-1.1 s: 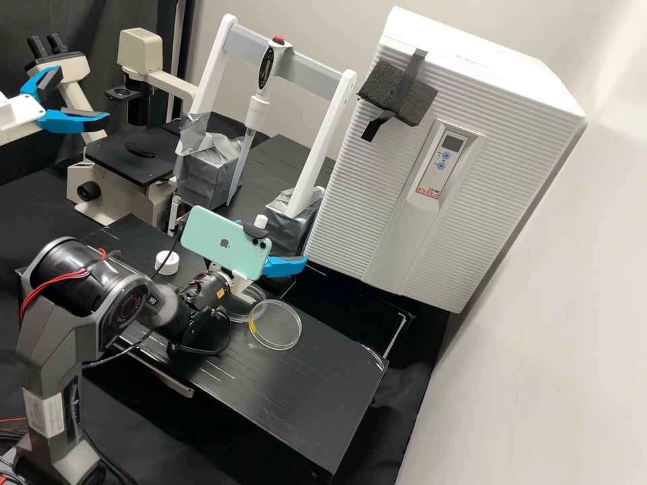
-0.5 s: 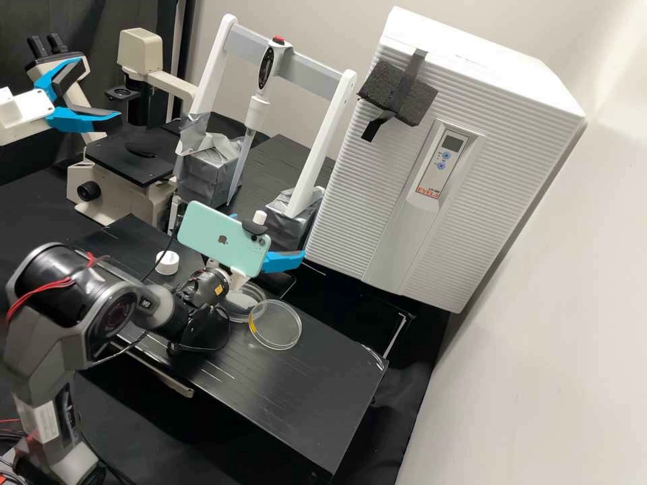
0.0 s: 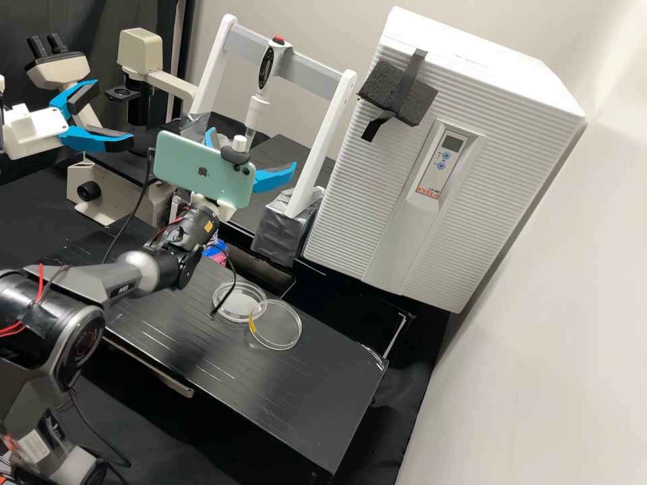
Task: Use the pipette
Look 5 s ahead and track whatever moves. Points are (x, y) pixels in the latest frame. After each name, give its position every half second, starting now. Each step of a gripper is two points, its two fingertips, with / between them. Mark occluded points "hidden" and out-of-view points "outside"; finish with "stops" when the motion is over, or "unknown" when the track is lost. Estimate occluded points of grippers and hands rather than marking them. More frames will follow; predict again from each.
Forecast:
white pipette with red button: (258, 109) (258, 109) (258, 109) (258, 109) (258, 109) (258, 109) (258, 109) (258, 108) (263, 96) (266, 88) (258, 103)
robot's left gripper: (115, 139)/(85, 88) (114, 142)/(82, 92) (115, 145)/(82, 98) (115, 145)/(82, 98) (114, 143)/(81, 98) (114, 142)/(80, 97) (113, 143)/(78, 98) (113, 143)/(78, 99) (112, 141)/(77, 98) (110, 138)/(76, 99) (123, 185)/(98, 141)
robot's right gripper: (295, 169)/(216, 133) (302, 129)/(225, 95) (282, 113)/(259, 102) (283, 109)/(260, 100) (283, 108)/(261, 98) (280, 107)/(257, 97) (277, 108)/(254, 98) (276, 107)/(253, 97) (278, 95)/(255, 84) (284, 91)/(260, 79) (275, 110)/(252, 94)

